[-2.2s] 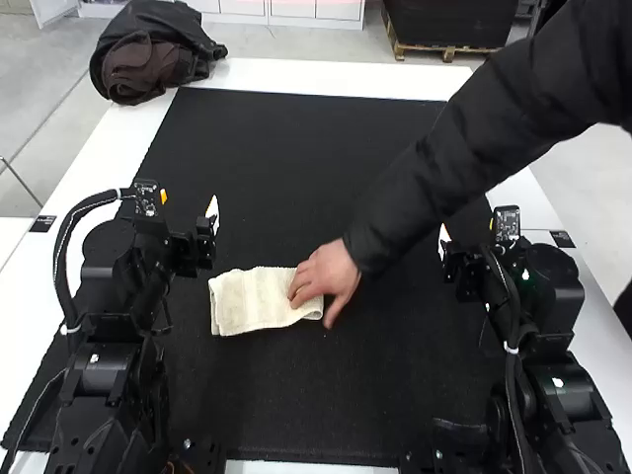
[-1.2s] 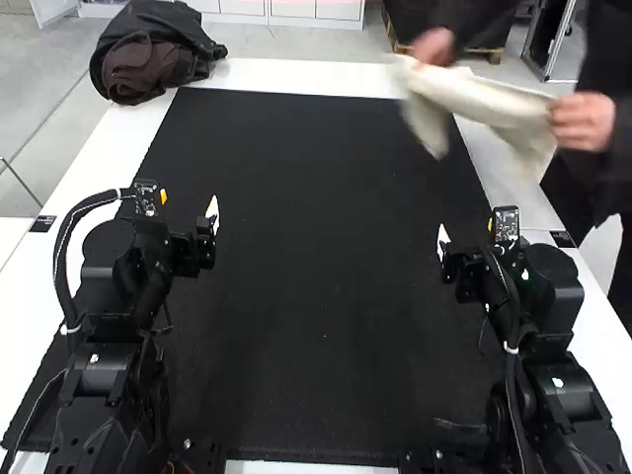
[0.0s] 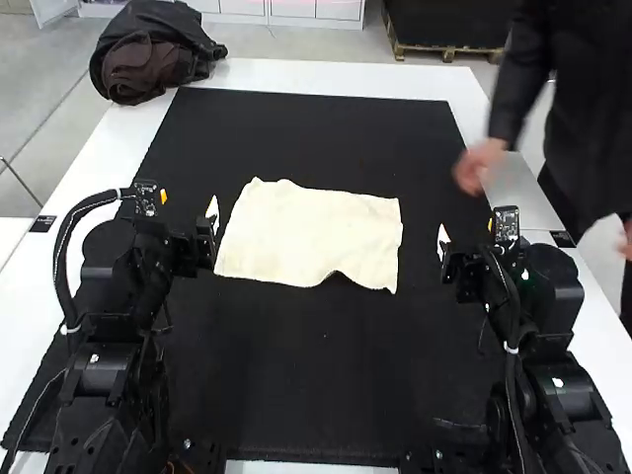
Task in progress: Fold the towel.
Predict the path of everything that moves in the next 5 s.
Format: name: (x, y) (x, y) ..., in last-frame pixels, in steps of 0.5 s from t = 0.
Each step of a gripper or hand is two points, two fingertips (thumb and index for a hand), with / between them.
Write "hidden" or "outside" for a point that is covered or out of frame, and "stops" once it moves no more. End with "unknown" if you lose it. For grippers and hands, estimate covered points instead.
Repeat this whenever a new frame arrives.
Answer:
hand on the right: (625, 228)/(619, 250) (613, 249)/(621, 276) outside outside outside outside outside outside outside outside outside
robot's left gripper: (167, 200)/(214, 201) (167, 200)/(214, 201) (167, 200)/(214, 201) (167, 200)/(214, 201) (167, 200)/(214, 201) (167, 200)/(214, 201) (166, 196)/(214, 205) (121, 125)/(184, 135) (143, 17)/(196, 23) (163, 121)/(208, 124) (181, 174)/(220, 177)
robot's right gripper: (446, 227)/(493, 218) (446, 227)/(493, 218) (446, 227)/(493, 218) (446, 227)/(493, 218) (446, 227)/(493, 218) (446, 227)/(493, 218) (444, 218)/(492, 206) (474, 145)/(535, 130) (459, 58)/(509, 53) (466, 160)/(506, 168) (425, 173)/(462, 172)

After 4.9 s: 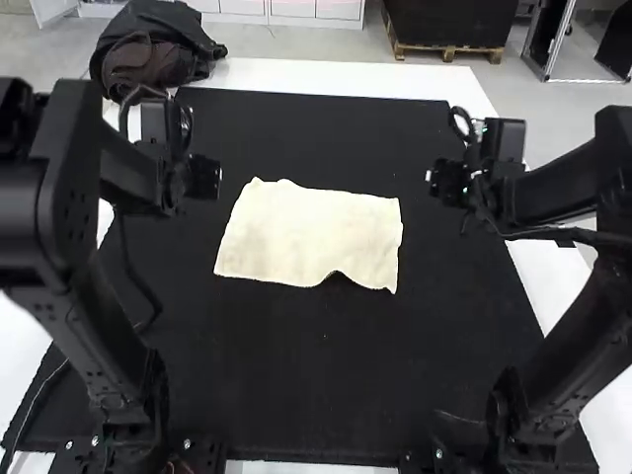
robot's left gripper: (175, 163)/(216, 166) (197, 187)/(233, 189) (207, 186)/(241, 188) (215, 186)/(247, 188) (225, 191)/(256, 193) (226, 195)/(255, 199) (229, 197)/(249, 200) (241, 198)/(241, 198) (234, 187)/(234, 187) (231, 177)/(231, 177) (227, 184)/(227, 184)
robot's right gripper: (433, 168)/(471, 169) (411, 194)/(445, 196) (400, 186)/(432, 187) (389, 194)/(420, 195) (386, 203)/(415, 204) (377, 205)/(406, 204) (382, 207)/(402, 205) (391, 205)/(391, 205) (391, 182)/(391, 182) (397, 184)/(397, 184) (398, 194)/(398, 194)

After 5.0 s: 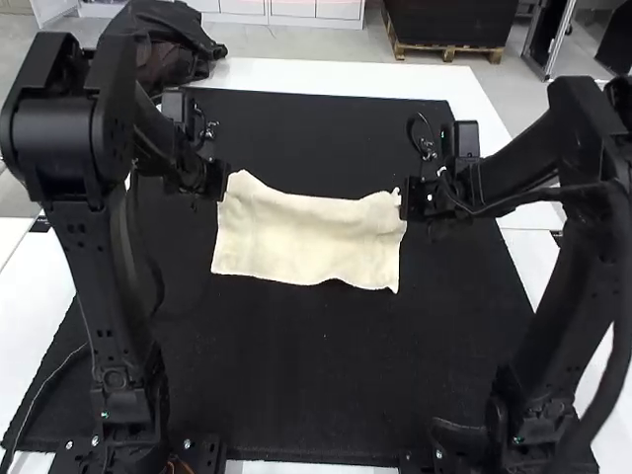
cream towel: (308, 236) (306, 248) (306, 256) (307, 260) (307, 260) (305, 260) (305, 260) (307, 260) (319, 258) (326, 252) (312, 250)
robot's left gripper: (227, 184)/(227, 184) (216, 204)/(216, 204) (216, 231)/(216, 231) (206, 243)/(224, 246) (180, 239)/(217, 243) (176, 229)/(214, 231) stops
robot's right gripper: (398, 194)/(398, 194) (398, 222)/(398, 222) (399, 243)/(399, 243) (395, 261)/(405, 260) (401, 259)/(428, 257) (392, 250)/(419, 246) (385, 255)/(412, 250) (390, 253)/(392, 253) (410, 247)/(410, 247) (399, 211)/(399, 211) (341, 192)/(341, 192)

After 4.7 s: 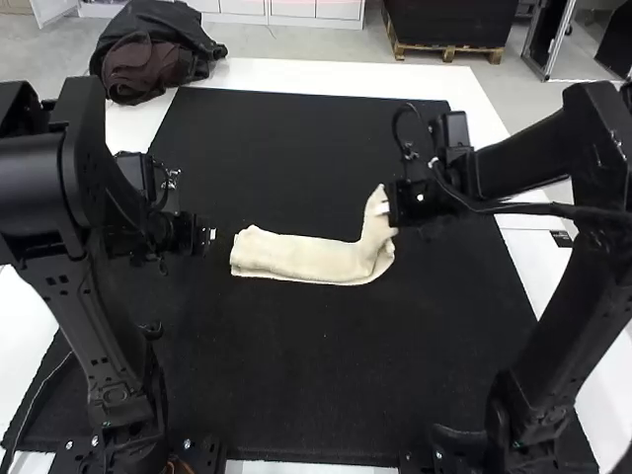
cream towel: (322, 250) (305, 249) (291, 249) (284, 248) (278, 247) (278, 250) stops
robot's left gripper: (176, 229)/(213, 229) (176, 237)/(214, 237) (176, 239)/(214, 237) (176, 236)/(214, 234) (176, 235)/(213, 233) (176, 238)/(214, 236) (176, 239)/(214, 237) (176, 238)/(214, 236) (176, 237)/(214, 233) (171, 192)/(209, 188) (182, 83)/(225, 84)
robot's right gripper: (378, 204)/(378, 204) (323, 197)/(323, 197) (292, 210)/(292, 210) (275, 210)/(275, 210) (258, 208)/(264, 206) (256, 199)/(261, 197) (279, 204)/(279, 204) (276, 224)/(276, 224) (269, 256)/(269, 256) (274, 209)/(274, 209) (354, 19)/(354, 19)

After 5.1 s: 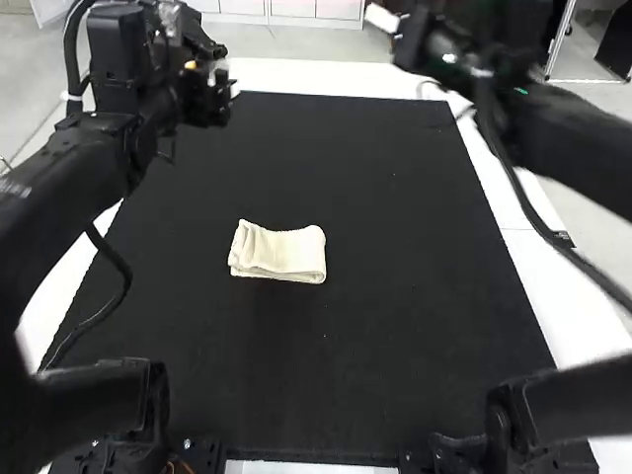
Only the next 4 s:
robot's left gripper: (196, 71)/(240, 74) (198, 51)/(248, 58) (116, 36)/(182, 42) (97, 45)/(167, 51) (115, 95)/(177, 102) (151, 161)/(199, 160) (167, 182)/(216, 182) (168, 203)/(216, 201) (168, 203)/(215, 201)
robot's right gripper: (375, 2)/(375, 2) (486, 12)/(486, 11) (530, 50)/(530, 50) (514, 62)/(574, 42) (491, 112)/(556, 94) (459, 169)/(509, 156) (454, 202)/(501, 201) (460, 221)/(509, 220) (461, 221)/(510, 220)

